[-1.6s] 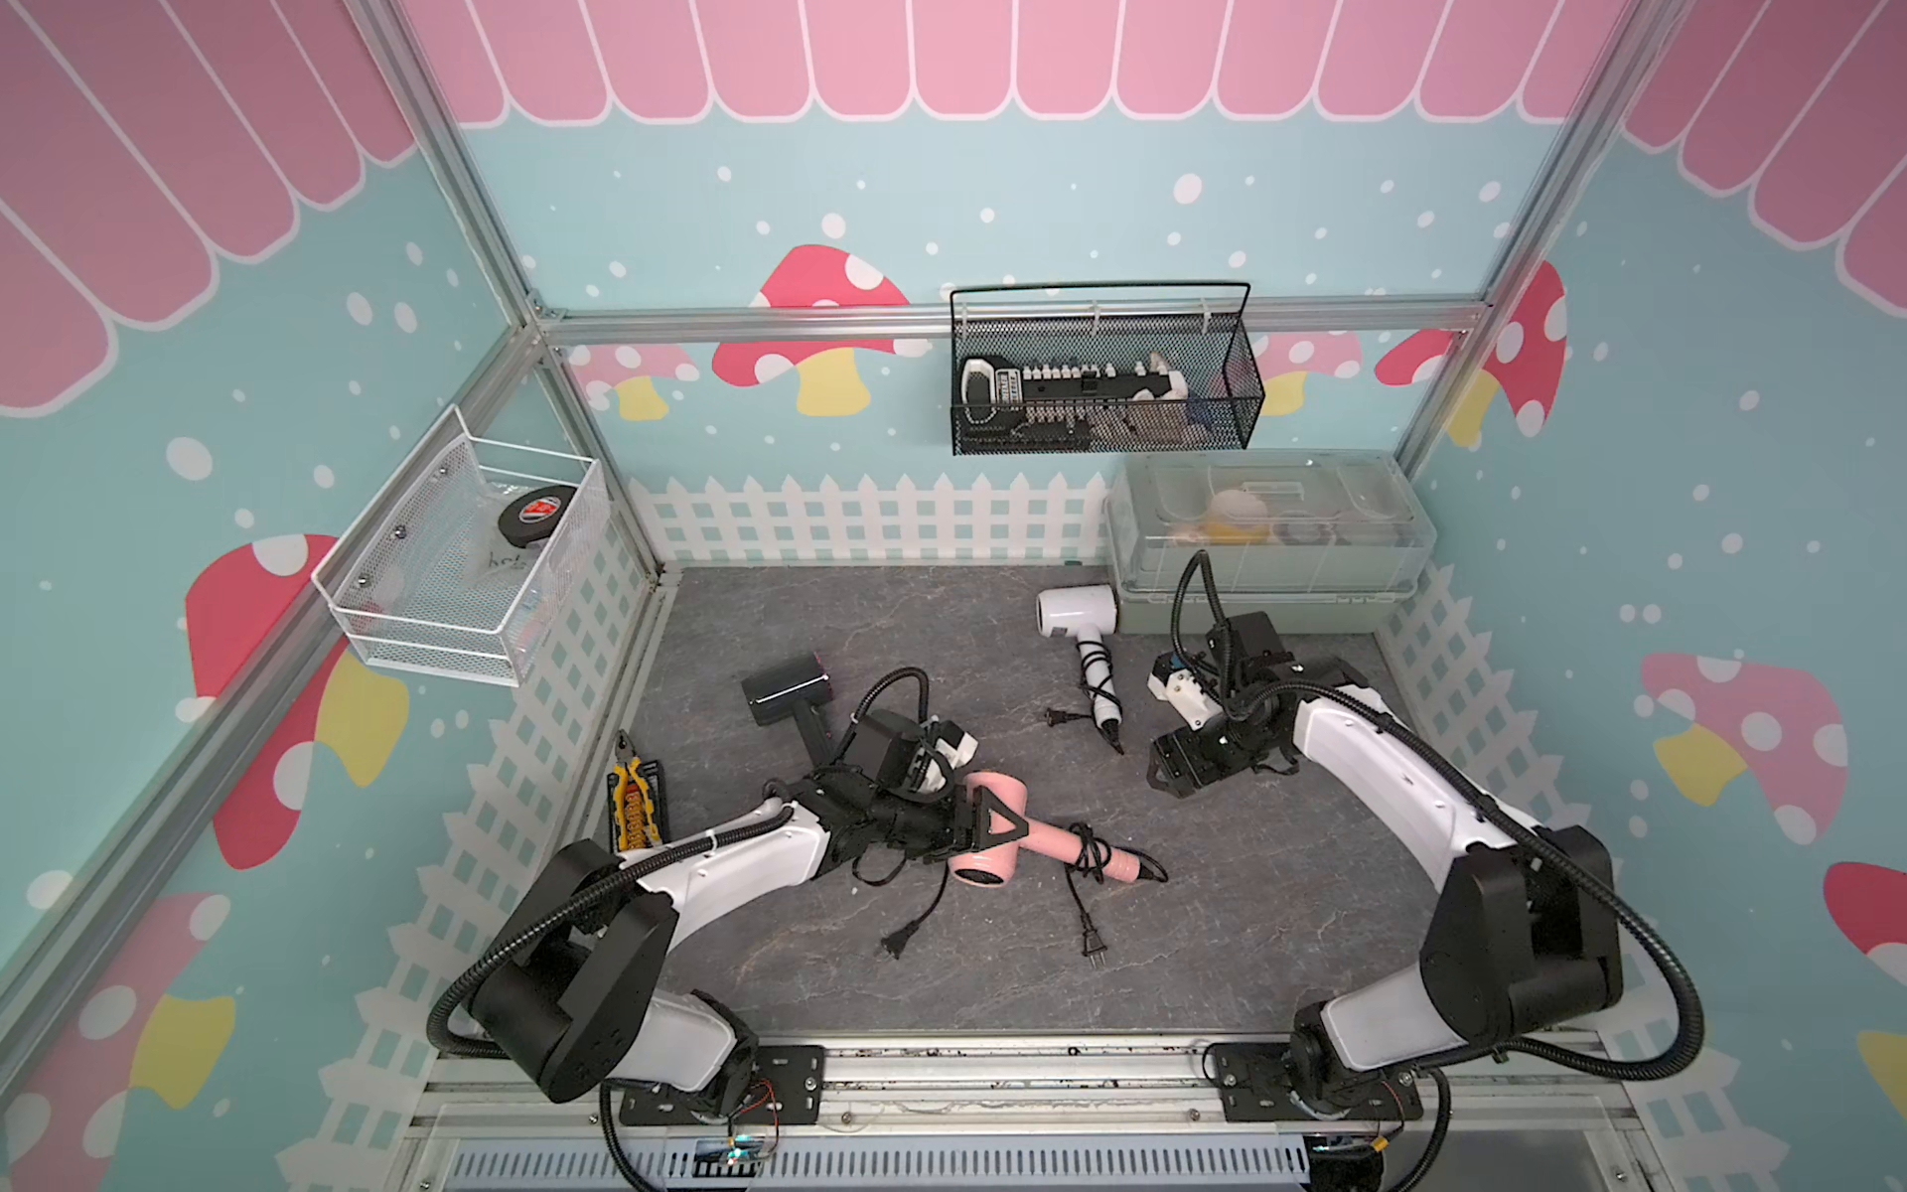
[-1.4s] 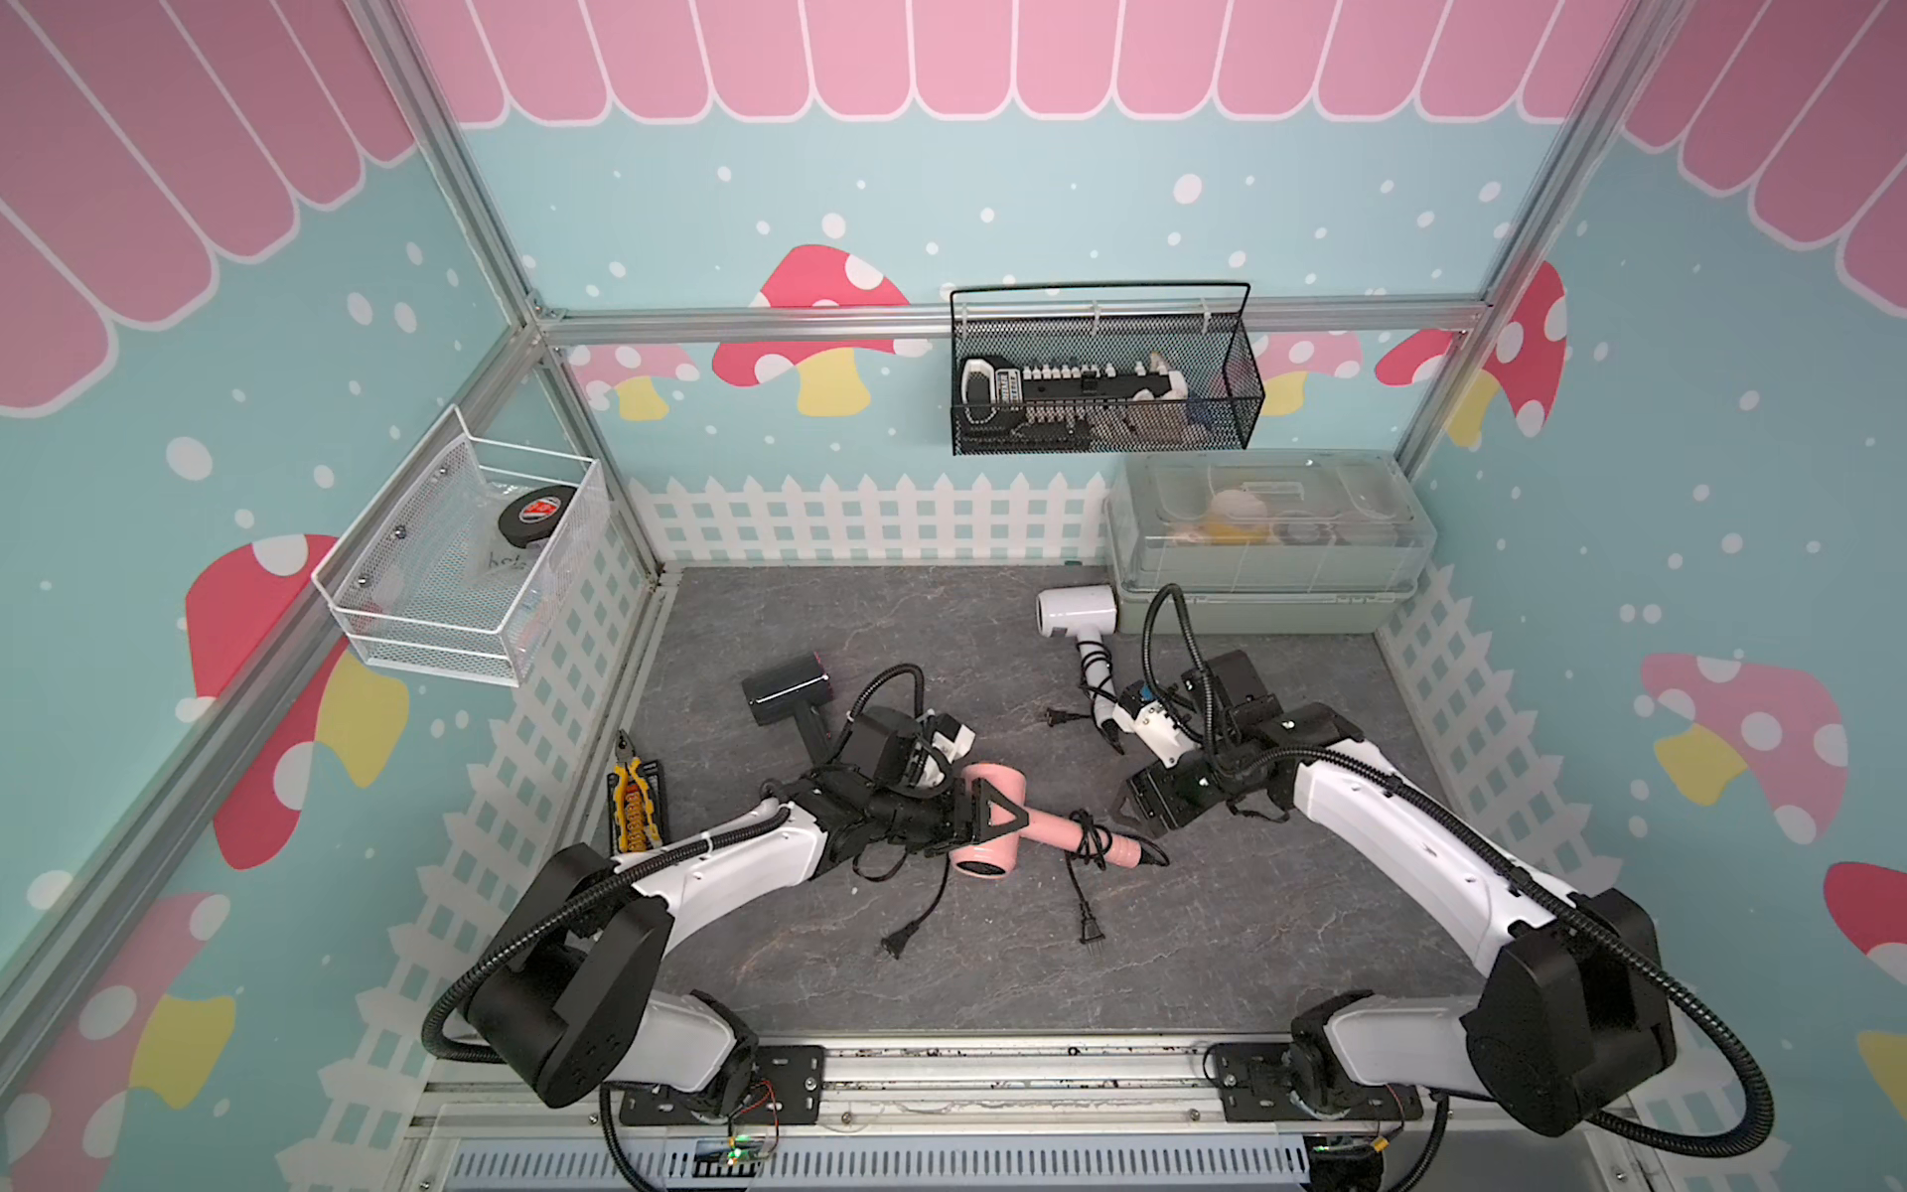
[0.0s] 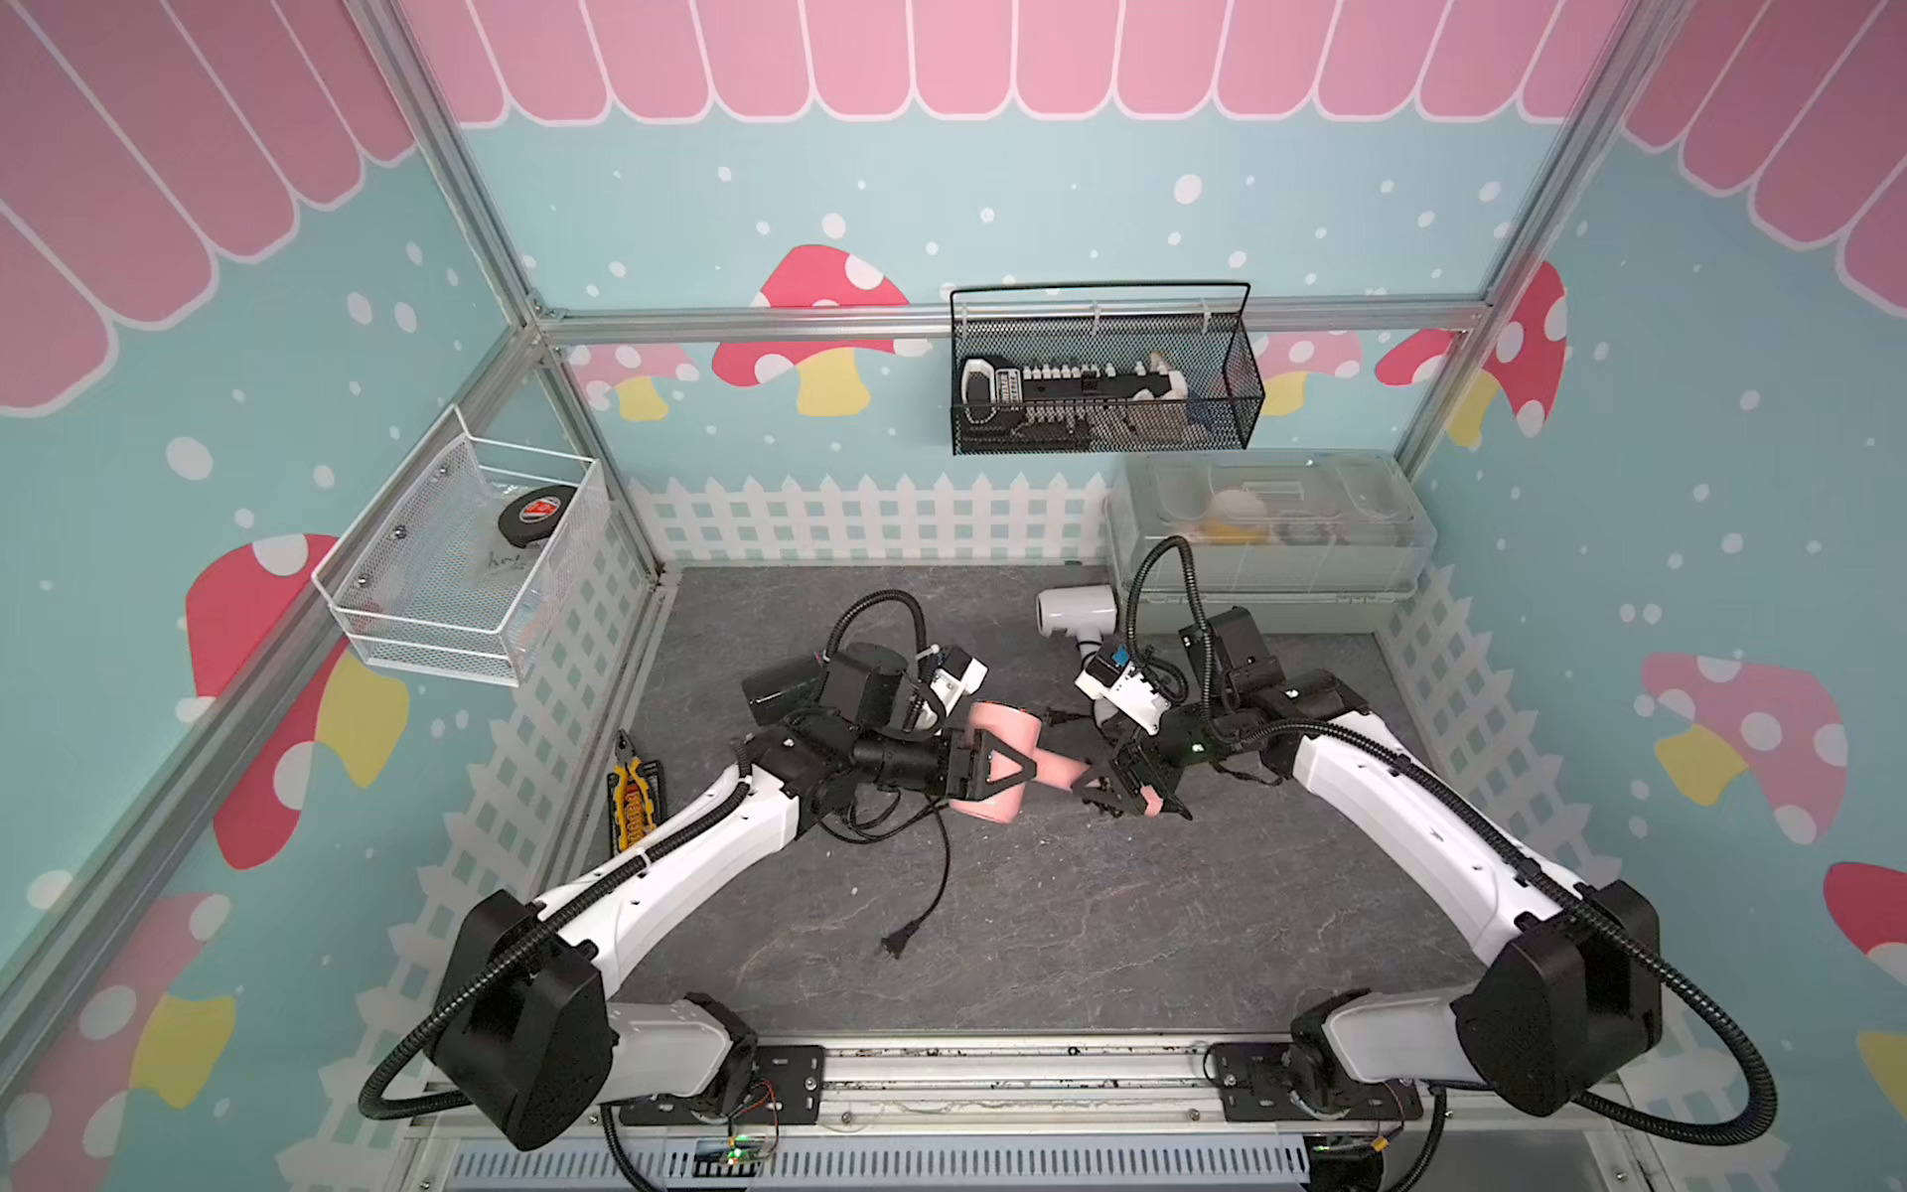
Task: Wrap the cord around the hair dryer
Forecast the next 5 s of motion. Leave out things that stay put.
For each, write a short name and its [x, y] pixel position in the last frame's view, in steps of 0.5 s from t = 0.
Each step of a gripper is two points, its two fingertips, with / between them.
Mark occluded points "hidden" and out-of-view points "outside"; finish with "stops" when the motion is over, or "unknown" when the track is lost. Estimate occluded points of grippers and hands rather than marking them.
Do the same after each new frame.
pink hair dryer: [1037, 775] [1037, 775] [1035, 779] [1029, 781] [1054, 798] [1082, 815] stops
left gripper: [1034, 772]/[1019, 754] [1028, 772]/[1015, 754] [1021, 770]/[1011, 749] [1017, 766]/[1008, 746] [1012, 746]/[1010, 721] [1007, 725]/[1012, 695] [996, 734]/[1002, 706] [918, 757]/[938, 736] [818, 775]/[859, 763] [815, 775]/[853, 765] [810, 768]/[842, 761]
right gripper: [1076, 790]/[1097, 811] [1069, 794]/[1090, 813] [1060, 805]/[1079, 820] [1053, 815]/[1073, 830] [1068, 829]/[1088, 846] [1085, 842]/[1106, 860] [1090, 828]/[1107, 848] [1088, 802]/[1101, 821] [1079, 775]/[1093, 796] stops

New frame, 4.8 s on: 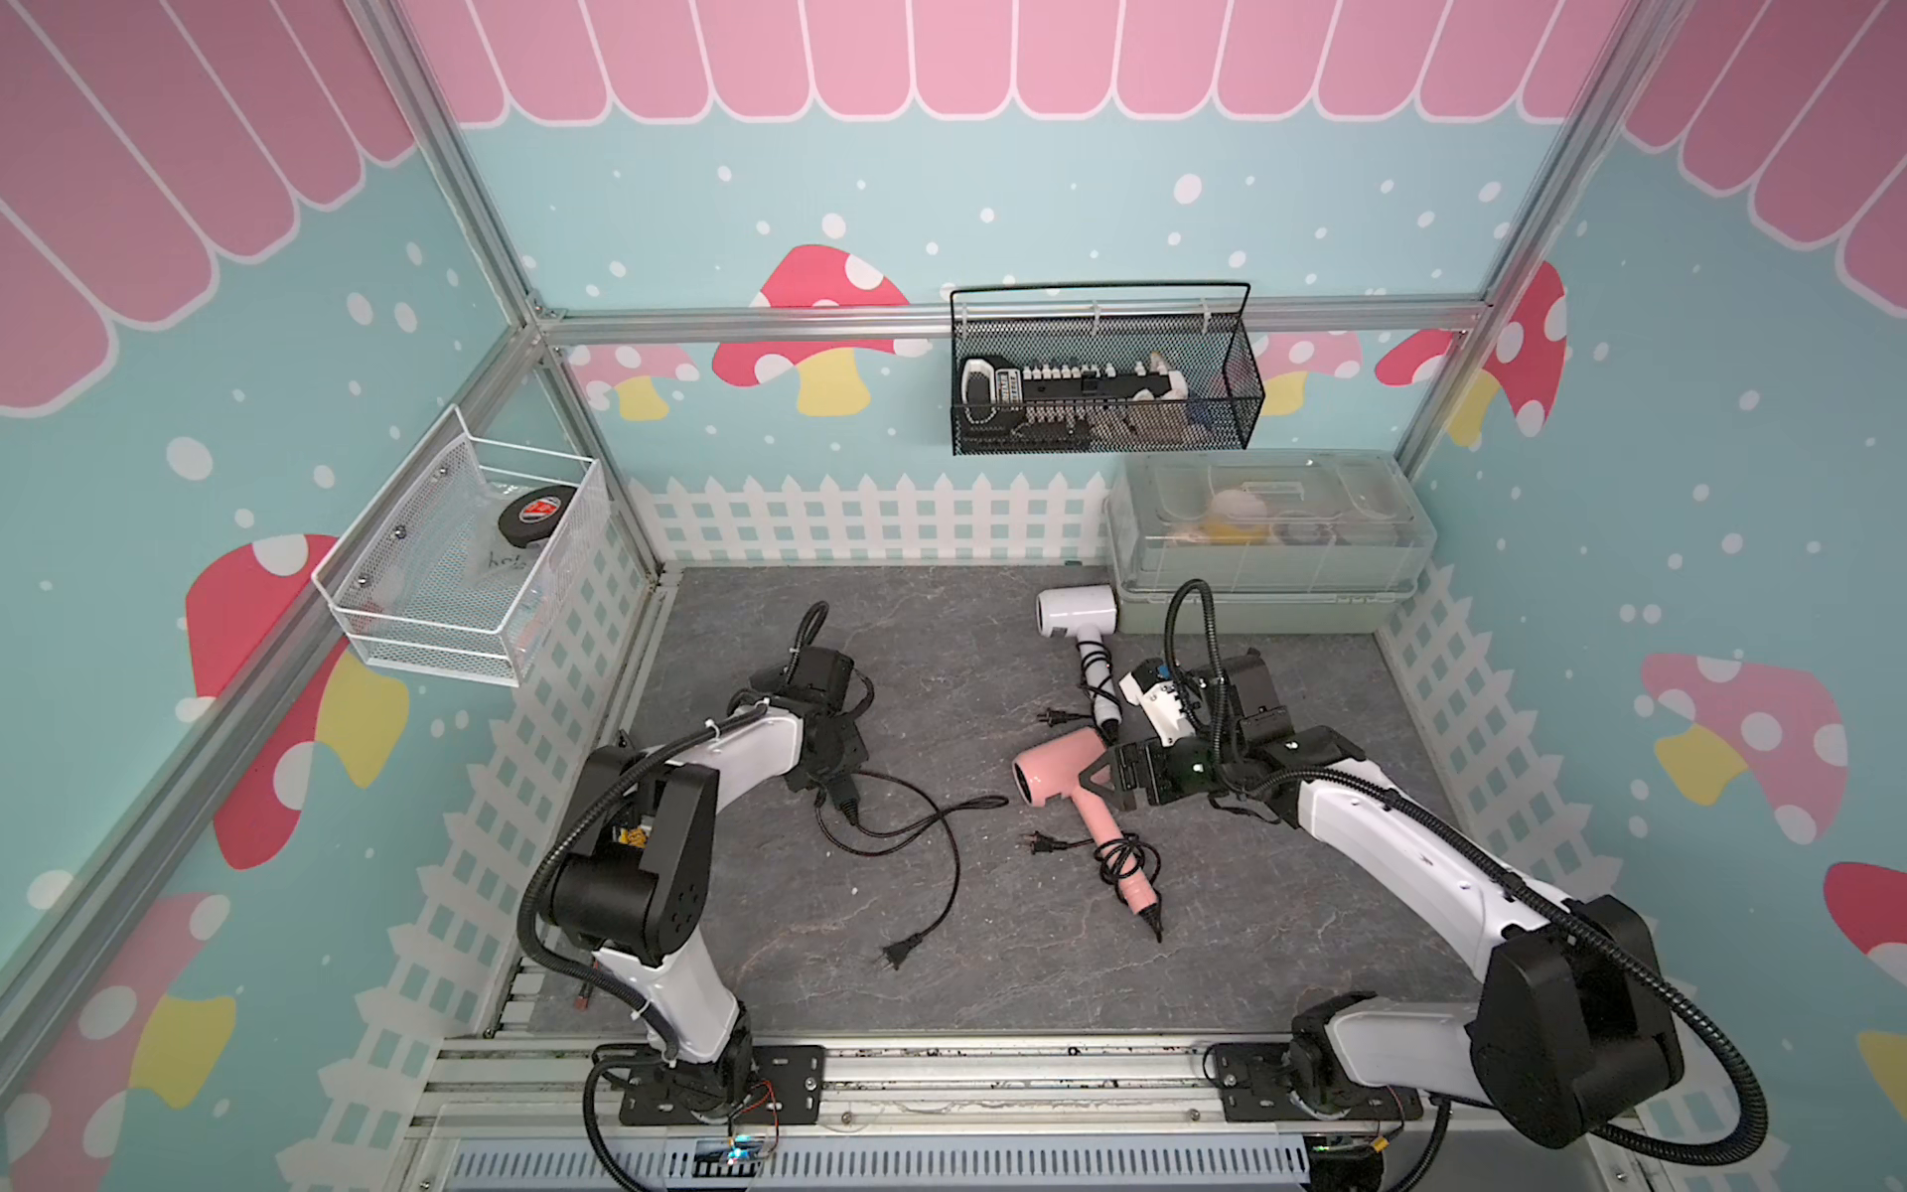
dark grey hair dryer with magenta ring: [807, 718] [805, 685] [852, 572] [911, 557] [945, 551] [951, 556] [955, 560] [953, 560] [961, 550] [981, 584] [962, 709]
left gripper: [814, 775]/[849, 766] [805, 757]/[831, 754] [852, 644]/[879, 641] [899, 636]/[926, 637] [926, 633]/[954, 636] [930, 636]/[960, 638] [933, 641]/[962, 641] [932, 641]/[962, 641] [903, 609]/[912, 617] [875, 601]/[852, 603] [902, 703]/[880, 659]
right gripper: [1079, 775]/[1093, 796] [1070, 772]/[1088, 793] [1019, 700]/[1043, 721] [1005, 638]/[996, 665] [986, 599]/[962, 626] [964, 589]/[944, 609] [959, 586]/[942, 602] [956, 584]/[939, 601] [965, 566]/[950, 582] [991, 586]/[978, 607] [987, 702]/[970, 730]

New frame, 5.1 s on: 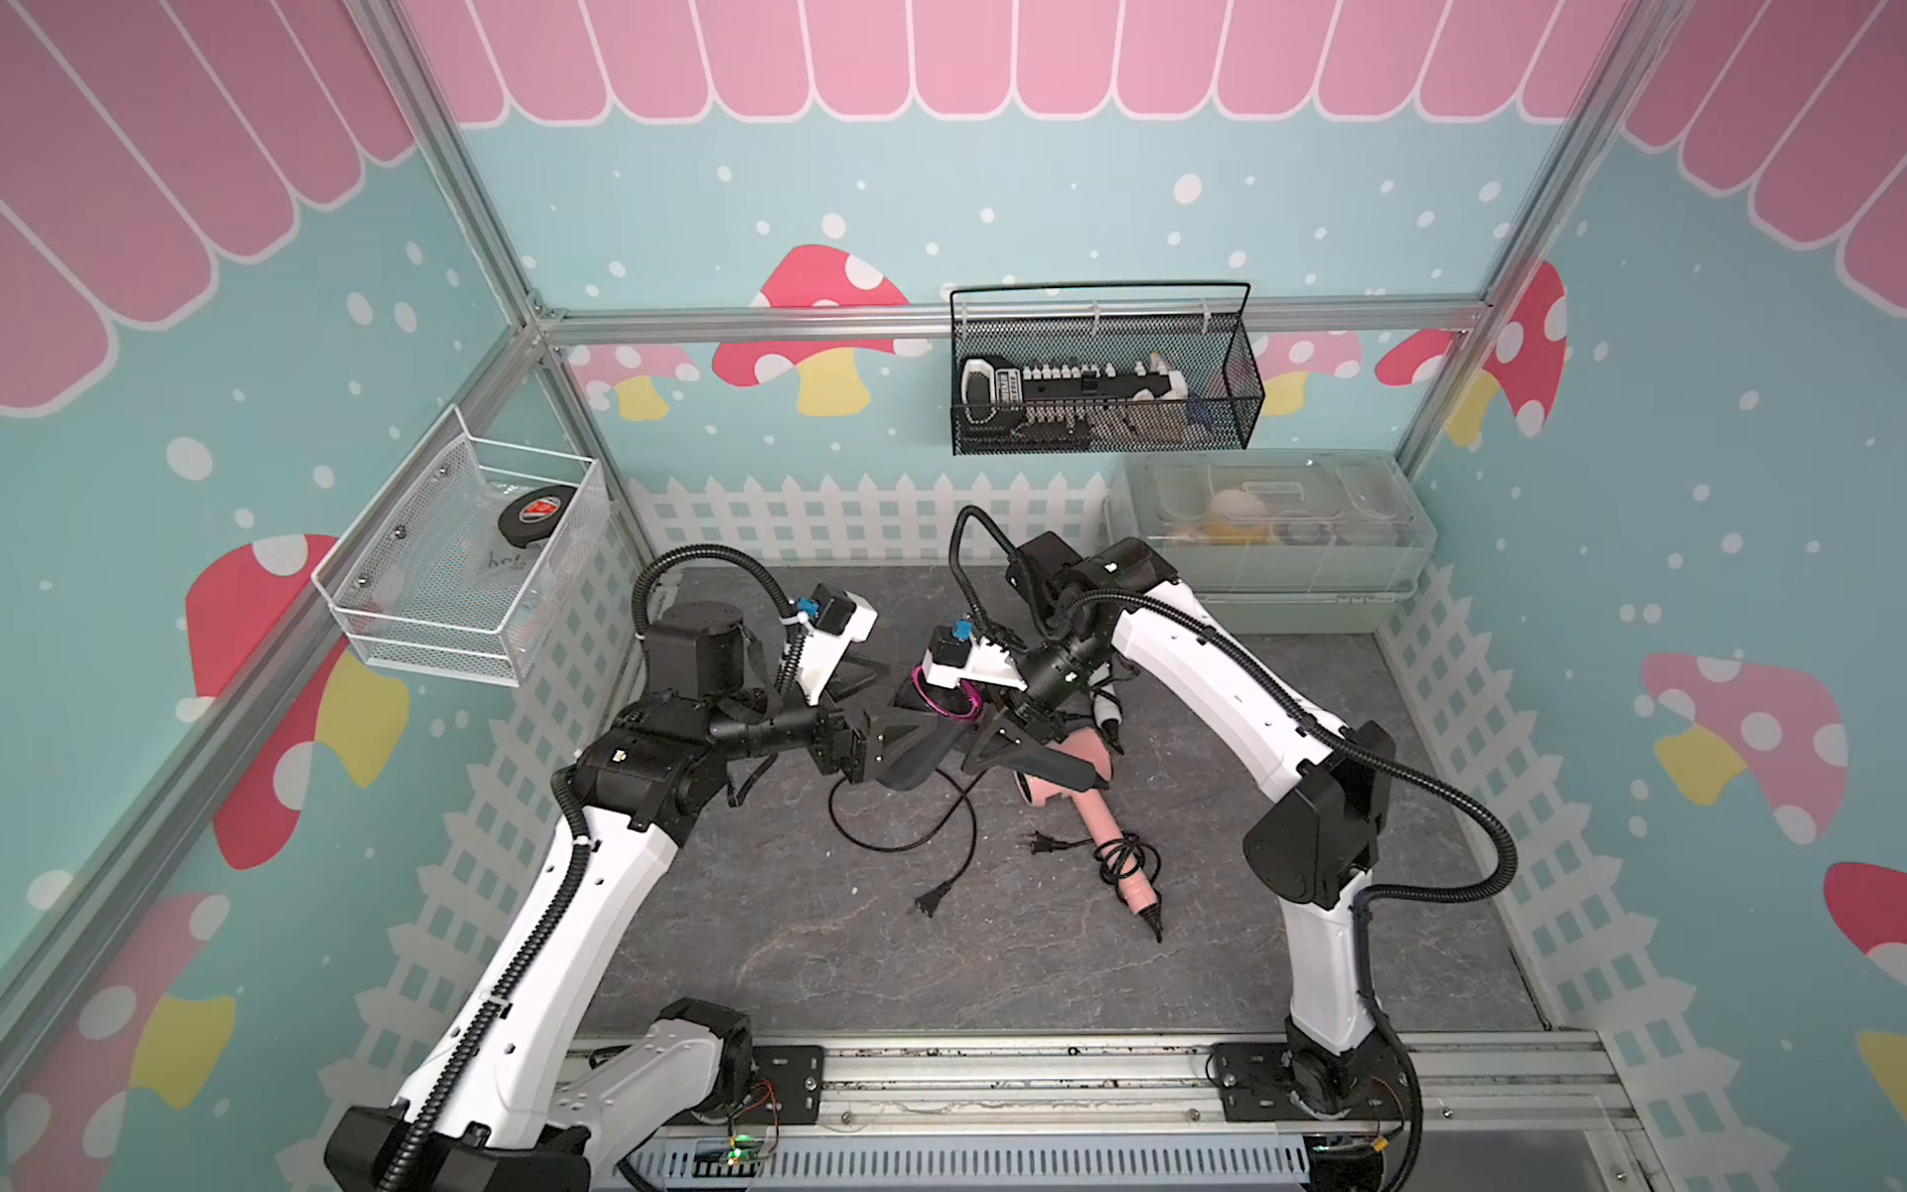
dark grey hair dryer with magenta ring: [957, 742] [988, 758] [955, 737] [911, 711] [855, 666] [826, 643] [818, 639] [813, 635] [810, 639] stops
left gripper: [909, 730]/[888, 673] [964, 775]/[948, 729] [939, 760]/[917, 722] [902, 737]/[871, 706] [853, 689]/[810, 671] [829, 664]/[781, 646] [822, 660]/[773, 642] [819, 656]/[768, 639] [816, 659]/[766, 644] stops
right gripper: [986, 733]/[968, 763] [1007, 759]/[995, 789] [1017, 711]/[1009, 750] [1024, 652]/[1021, 700] [1014, 657]/[1016, 702] [950, 761]/[988, 782] [921, 761]/[947, 781] [917, 755]/[936, 771] [926, 756]/[938, 768] [933, 748]/[945, 760] [937, 720]/[948, 732]

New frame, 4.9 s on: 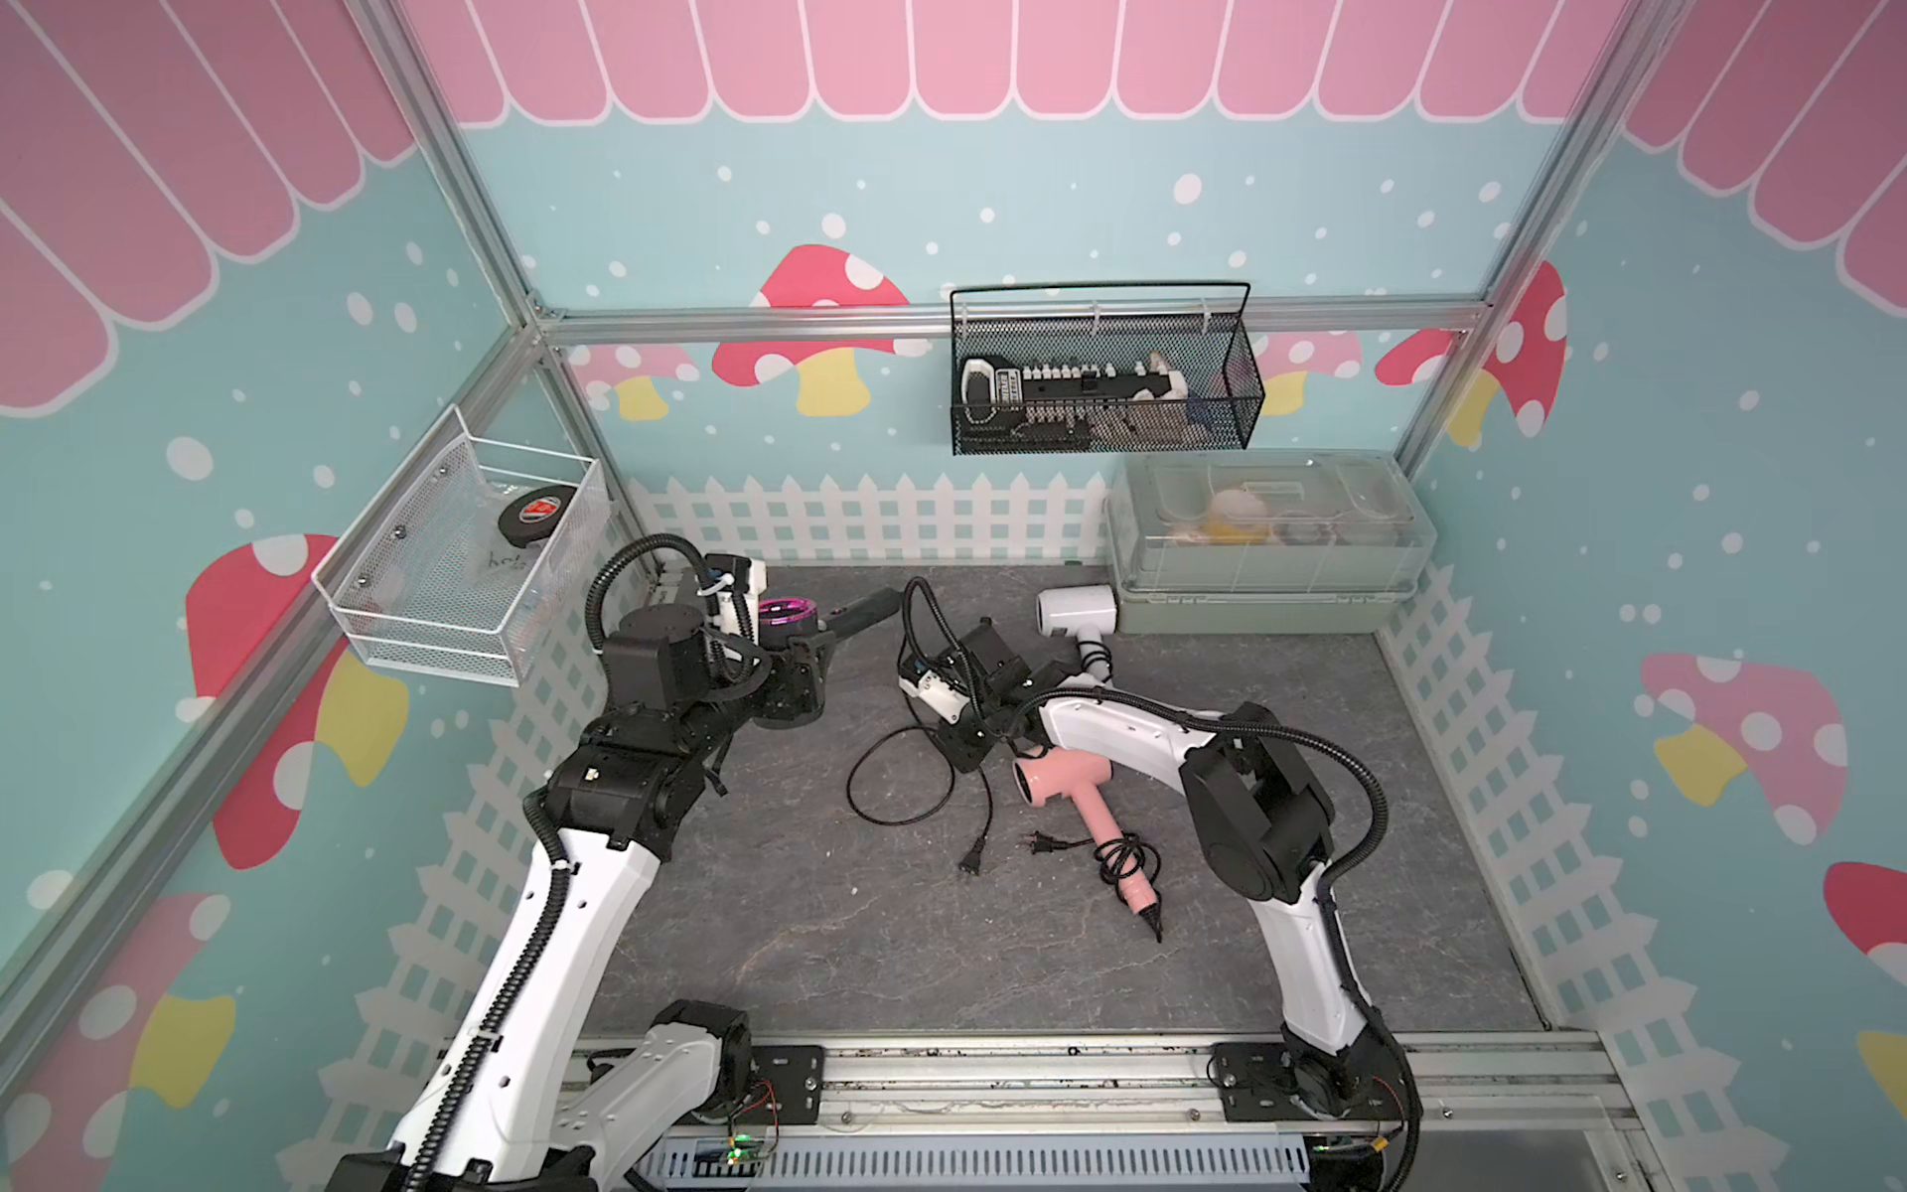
dark grey hair dryer with magenta ring: [810, 653] [809, 655] [818, 651] [849, 653] [910, 687] [971, 716] [987, 679] [963, 609] [890, 553] [816, 498] [824, 513]
left gripper: [816, 670]/[766, 656] [812, 673]/[763, 658] [821, 669]/[772, 654] [850, 670]/[807, 652] [903, 701]/[867, 682] [955, 727]/[930, 703] [966, 688]/[939, 669] [942, 618]/[906, 607] [870, 567]/[833, 555] [799, 516]/[760, 504] [811, 530]/[770, 520]
right gripper: [933, 730]/[945, 742] [950, 693]/[959, 704] [980, 654]/[989, 666] [1006, 610]/[1016, 621] [1018, 533]/[1030, 542] [1041, 510]/[1053, 519] [1085, 544]/[1097, 553] [1132, 608]/[1143, 617] [1127, 666]/[1139, 675] [1123, 724]/[1135, 733] [1144, 700]/[1155, 709]

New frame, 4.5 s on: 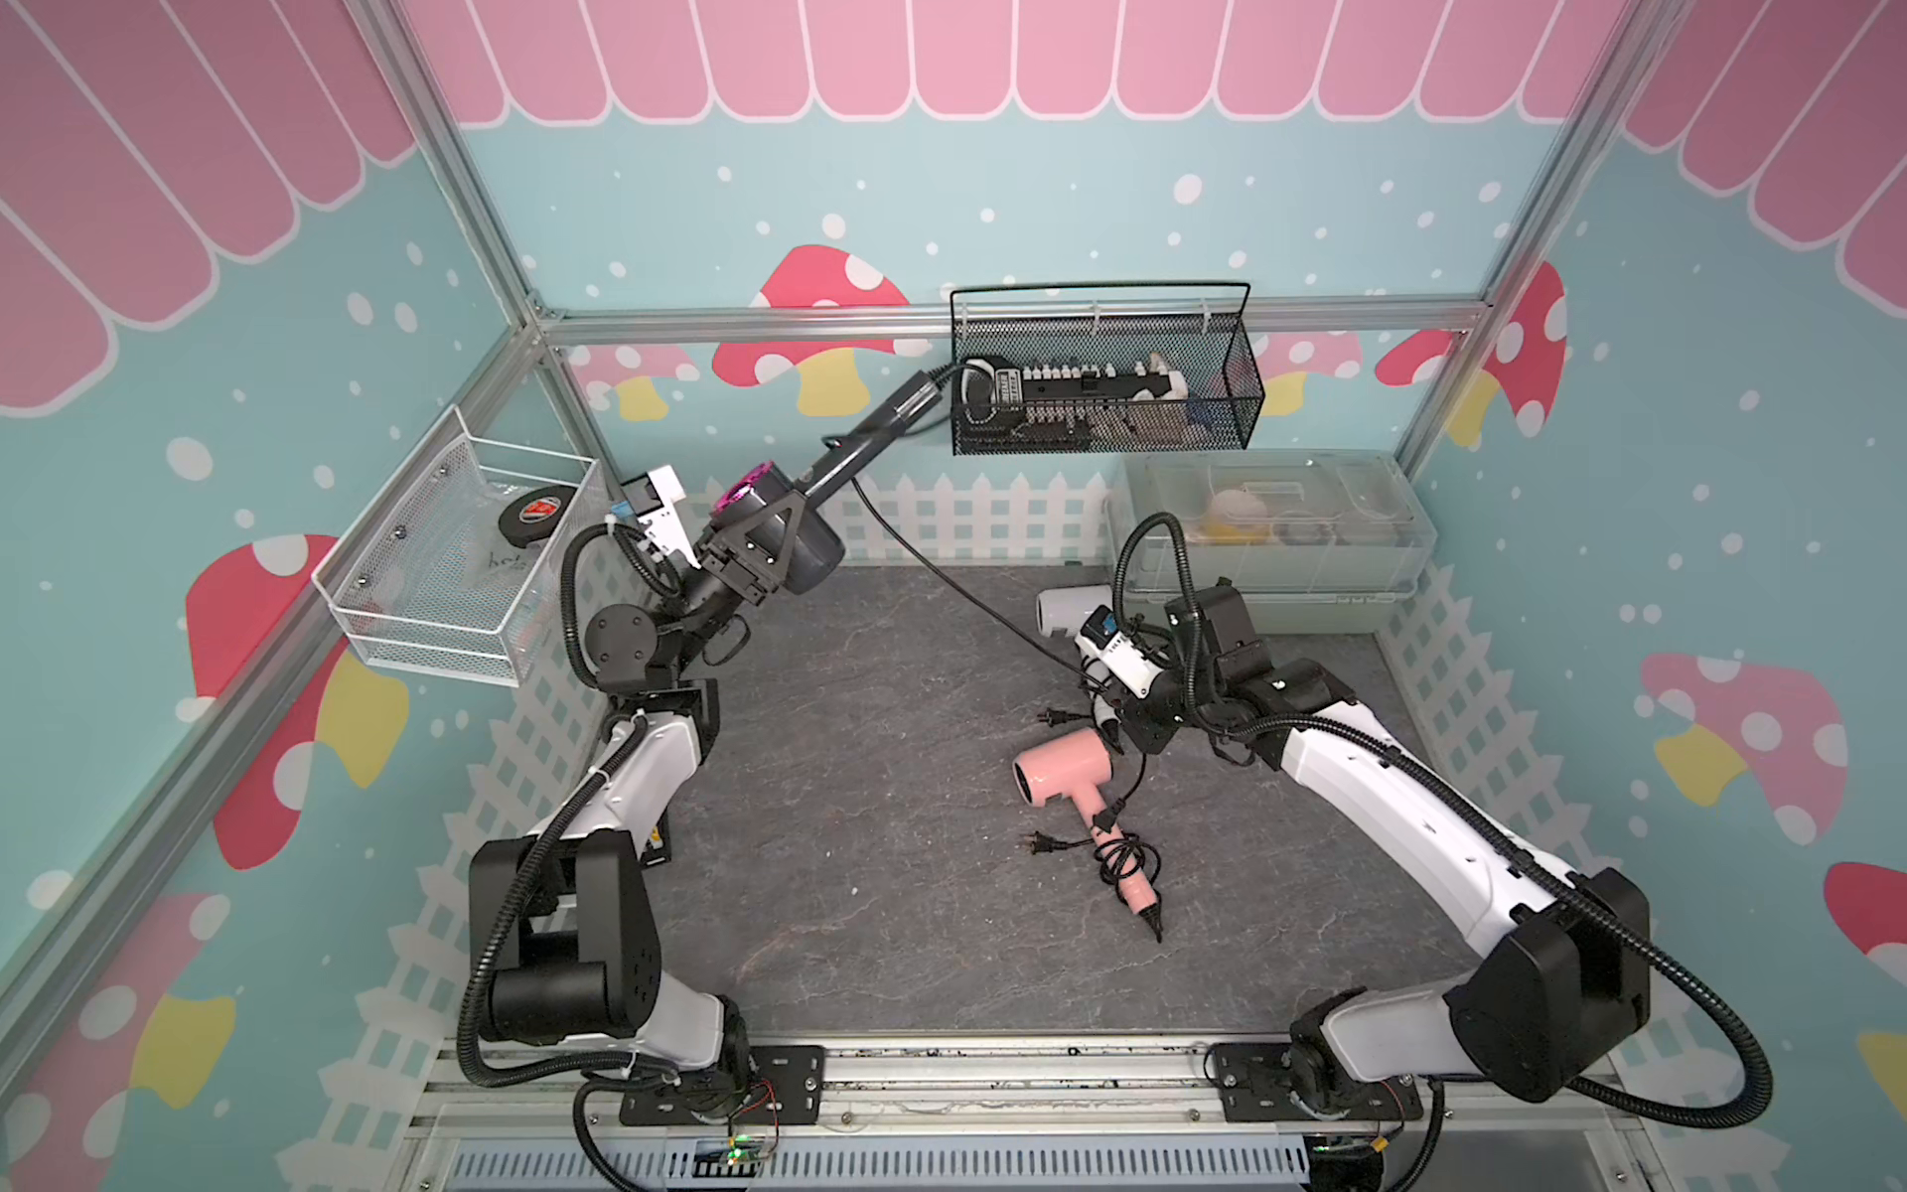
dark grey hair dryer with magenta ring: [816, 498] [824, 513] [831, 527] [870, 563] [974, 650] [1061, 751] [1027, 697] [930, 600] [828, 547] [741, 532] [712, 528]
left gripper: [799, 516]/[760, 504] [811, 530]/[770, 520] [824, 545]/[781, 536] [867, 581]/[819, 569] [965, 662]/[930, 647] [1037, 760]/[1025, 733] [1001, 711]/[982, 687] [911, 613]/[871, 599] [817, 564]/[773, 557] [741, 550]/[697, 541] [715, 553]/[668, 542]
right gripper: [1123, 724]/[1135, 733] [1144, 700]/[1155, 709] [1164, 675]/[1176, 684] [1174, 644]/[1186, 653] [1141, 569]/[1153, 578] [1093, 519]/[1105, 527] [1132, 550]/[1144, 559] [1134, 617]/[1146, 626] [1145, 676]/[1157, 685] [1135, 731]/[1147, 740] [1118, 756]/[1130, 765]

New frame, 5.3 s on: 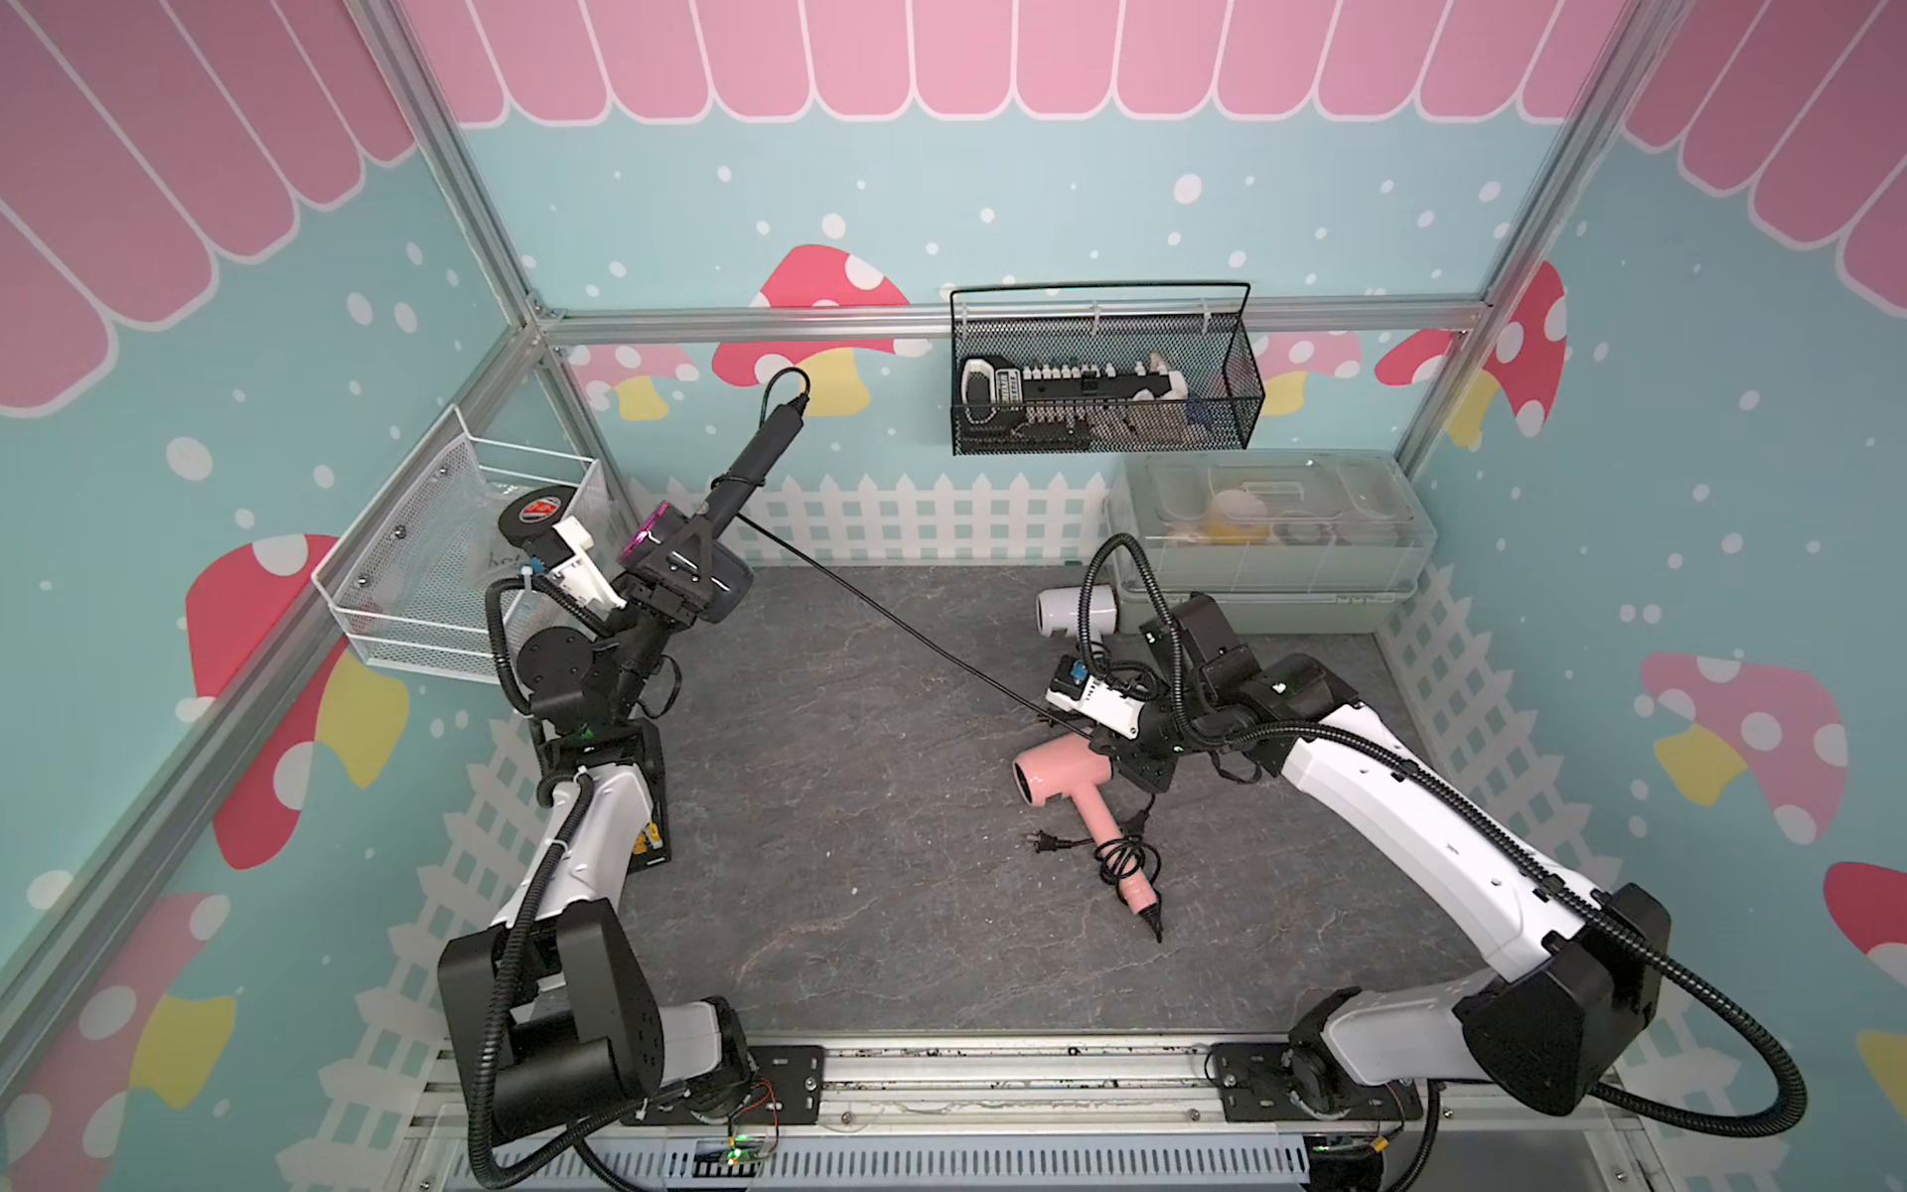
dark grey hair dryer with magenta ring: [709, 527] [843, 623] [977, 718] [1074, 767] [1060, 694] [1010, 617] [969, 590] [947, 601] [972, 677] [1026, 724] [1016, 680]
left gripper: [712, 554]/[664, 542] [835, 644]/[805, 623] [959, 733]/[945, 704] [1046, 777]/[1042, 744] [1032, 703]/[1014, 679] [985, 626]/[952, 614] [954, 599]/[917, 591] [943, 610]/[903, 602] [967, 684]/[934, 668] [1004, 734]/[984, 711] [993, 694]/[969, 672]
right gripper: [1114, 763]/[1126, 772] [1123, 676]/[1135, 685] [1131, 589]/[1143, 598] [1137, 558]/[1149, 567] [1156, 607]/[1168, 616] [1158, 645]/[1170, 654] [1119, 685]/[1131, 694] [1095, 689]/[1106, 698] [1099, 611]/[1111, 620] [1120, 566]/[1132, 575] [1139, 592]/[1151, 601]

